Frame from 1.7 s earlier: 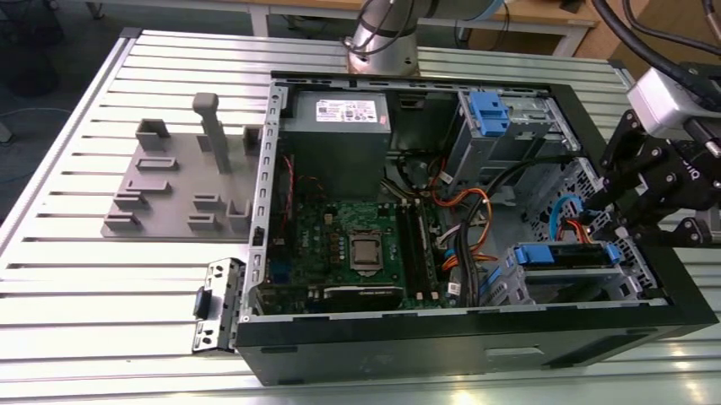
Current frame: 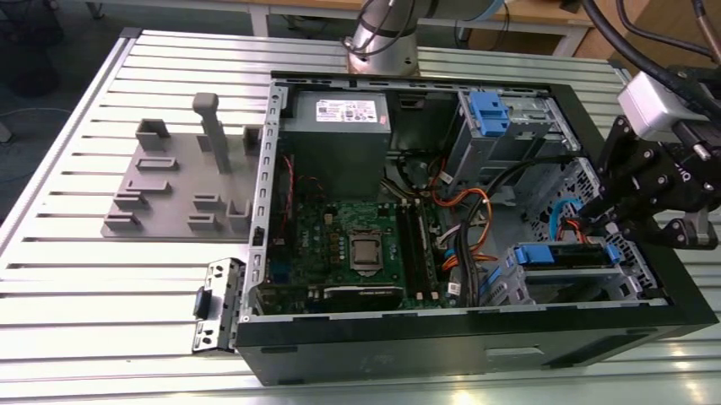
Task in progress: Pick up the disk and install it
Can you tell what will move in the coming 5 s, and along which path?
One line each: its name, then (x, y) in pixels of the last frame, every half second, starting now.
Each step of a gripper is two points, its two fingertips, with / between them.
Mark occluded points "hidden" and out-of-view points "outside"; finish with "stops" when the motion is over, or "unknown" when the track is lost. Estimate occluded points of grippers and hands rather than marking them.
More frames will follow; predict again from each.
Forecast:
gripper: (587, 212)/(595, 233) (590, 220)/(592, 226) (590, 220)/(592, 226) (588, 225)/(590, 230) (585, 231)/(587, 236) (582, 234)/(584, 239) (582, 238)/(584, 243) (580, 240)/(582, 246) stops

